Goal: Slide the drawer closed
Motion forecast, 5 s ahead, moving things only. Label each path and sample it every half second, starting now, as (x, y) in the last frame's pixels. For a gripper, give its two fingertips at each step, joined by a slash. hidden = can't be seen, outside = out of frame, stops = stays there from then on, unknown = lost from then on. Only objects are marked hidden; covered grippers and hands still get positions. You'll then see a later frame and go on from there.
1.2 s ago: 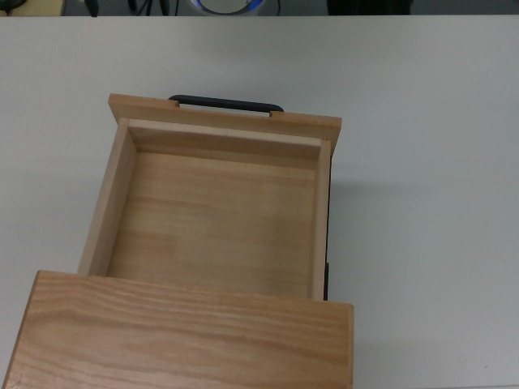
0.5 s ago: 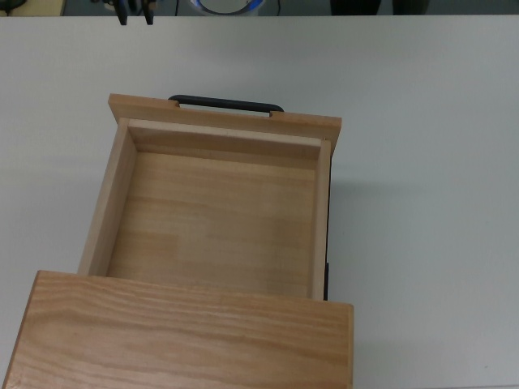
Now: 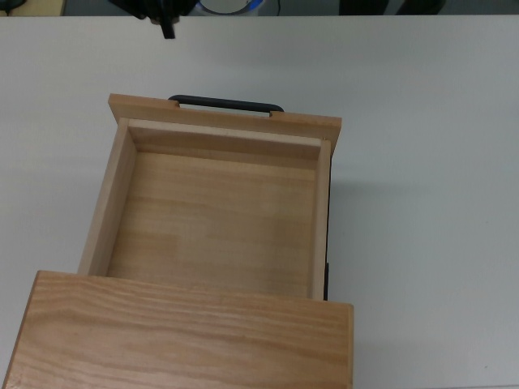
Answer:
wooden drawer with black handle: (216, 204) (216, 204) (210, 235) (204, 274) (197, 314) (191, 353) (188, 377) (187, 382) stops
gripper: (170, 35)/(171, 35) (186, 78)/(187, 78) (187, 132)/(187, 133) (184, 172)/(185, 172) (183, 220)/(183, 220) (177, 253)/(177, 253) (172, 284)/(173, 284) (161, 274)/(162, 274) (140, 165)/(164, 168) (111, 64)/(170, 70) (100, 35)/(165, 40)

